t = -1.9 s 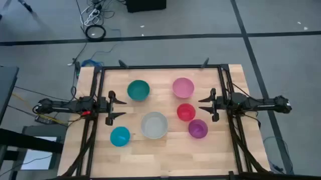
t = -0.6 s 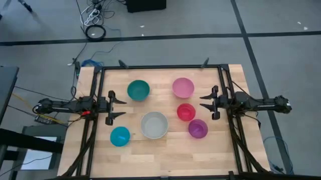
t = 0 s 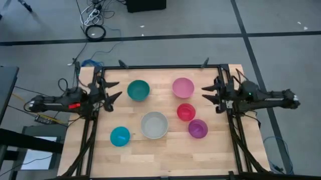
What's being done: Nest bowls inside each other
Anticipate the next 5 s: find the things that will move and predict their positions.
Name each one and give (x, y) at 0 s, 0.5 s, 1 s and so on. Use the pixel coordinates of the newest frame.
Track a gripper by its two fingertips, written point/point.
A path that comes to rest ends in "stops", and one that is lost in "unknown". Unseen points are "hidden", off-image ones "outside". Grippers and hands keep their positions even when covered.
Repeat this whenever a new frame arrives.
pink bowl: (183, 88) (183, 88) (183, 88) (183, 88) (183, 88) (183, 88) (183, 88) (183, 88) (183, 87) (182, 85) (169, 95)
robot's left gripper: (121, 82)/(124, 91) (140, 83)/(144, 91) (147, 84)/(150, 92) (146, 84)/(150, 91) (146, 84)/(150, 91) (151, 88)/(153, 96) (134, 82)/(138, 87) (134, 84)/(138, 90) (132, 84)/(136, 90) (132, 83)/(136, 90) (130, 79)/(134, 85)
robot's right gripper: (201, 95)/(200, 89) (181, 84)/(183, 80) (171, 101)/(171, 96) (165, 98)/(165, 92) (165, 93)/(166, 88) (165, 92)/(166, 87) (172, 88)/(175, 84) (171, 94)/(175, 89) (172, 95)/(176, 90) (173, 96)/(175, 94) (162, 103)/(163, 103)

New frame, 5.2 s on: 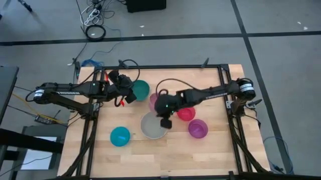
pink bowl: (160, 103) (156, 119) stops
teal green bowl: (138, 91) (138, 91) (139, 90) (139, 90) (139, 90) (136, 90) (149, 100) (152, 106) (155, 113) (157, 119) (157, 120)
robot's left gripper: (130, 78)/(134, 84) (130, 78)/(134, 84) (130, 84)/(134, 90) (134, 95)/(134, 101) (134, 96)/(134, 103) (136, 98)/(136, 98) (147, 112)/(147, 112) (153, 123)/(153, 124) (154, 125)/(154, 129) (157, 128)/(156, 135) (156, 130)/(156, 137)
robot's right gripper: (157, 116)/(157, 116) (153, 129)/(153, 127) (157, 120)/(158, 115) (170, 104)/(173, 98) (172, 104)/(174, 98) (173, 104)/(175, 99) (186, 101)/(189, 96) (188, 111)/(192, 107) (189, 121)/(192, 116) stops

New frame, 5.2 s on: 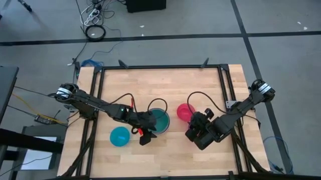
red bowl: (186, 112) (186, 112) (186, 112) (186, 111) (187, 110) (181, 104) (165, 113) (160, 118) (157, 121) stops
robot's left gripper: (156, 131)/(157, 137) (159, 128)/(159, 136) (147, 113)/(148, 121) (141, 112)/(143, 120) (141, 111)/(143, 119) (136, 112)/(138, 119) (126, 110)/(128, 117) (126, 110)/(128, 117) (124, 116)/(125, 124) (112, 126)/(113, 133) (113, 129)/(114, 136)
robot's right gripper: (189, 122)/(192, 118) (186, 118)/(190, 115) (179, 118)/(183, 114) (179, 121)/(183, 117) (180, 118)/(181, 117) (174, 111)/(174, 111) (163, 119)/(163, 119) (155, 131)/(155, 130) (156, 129)/(157, 124) (173, 129)/(175, 123) (174, 130)/(176, 124)

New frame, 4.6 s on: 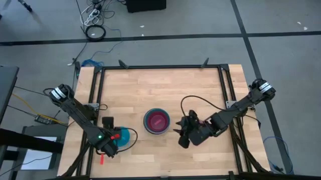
blue bowl: (120, 136) (120, 136) (121, 136) (120, 137) (128, 132) (143, 121) (154, 115) (156, 120) stops
robot's left gripper: (113, 128)/(113, 135) (113, 129)/(114, 136) (115, 128)/(117, 132) (116, 130)/(117, 133) (120, 127)/(120, 127) (144, 110)/(144, 110) (150, 106)/(151, 106) (153, 111)/(154, 114) (154, 112)/(156, 119) (149, 114)/(151, 121) (148, 114)/(150, 121)
robot's right gripper: (174, 130)/(176, 124) (174, 130)/(176, 124) (174, 130)/(176, 124) (174, 130)/(176, 124) (174, 129)/(176, 123) (175, 127)/(177, 122) (177, 129)/(179, 124) (177, 129)/(179, 124) (189, 123)/(192, 119) (201, 127)/(205, 123) (202, 126)/(206, 123)

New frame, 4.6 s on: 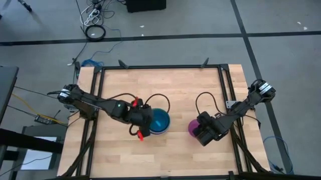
purple bowl: (198, 129) (196, 129) (195, 129) (176, 121) (168, 120) (163, 120) (158, 121) stops
robot's left gripper: (148, 115)/(150, 122) (148, 114)/(150, 121) (148, 113)/(150, 120) (152, 110)/(155, 117) (158, 110)/(160, 118) (161, 109)/(162, 117) (149, 103)/(151, 112) (143, 104)/(145, 112) (164, 95)/(163, 106) (160, 82)/(160, 91) (119, 77)/(120, 85)
robot's right gripper: (201, 126)/(205, 123) (201, 126)/(206, 124) (202, 124)/(202, 124) (180, 115)/(180, 115) (164, 110)/(164, 110) (160, 115)/(162, 113) (159, 113)/(161, 109) (161, 126)/(160, 120) (182, 110)/(180, 103) (186, 93)/(185, 87) (204, 96)/(203, 90)

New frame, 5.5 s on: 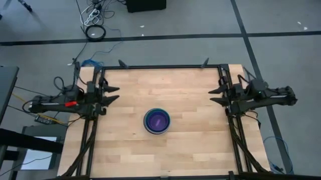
robot's left gripper: (120, 88)/(120, 95) (125, 99)/(124, 106) (128, 102)/(127, 109) (129, 105)/(128, 111) stops
robot's right gripper: (210, 98)/(209, 93) (201, 104)/(200, 99) (198, 104)/(198, 99) stops

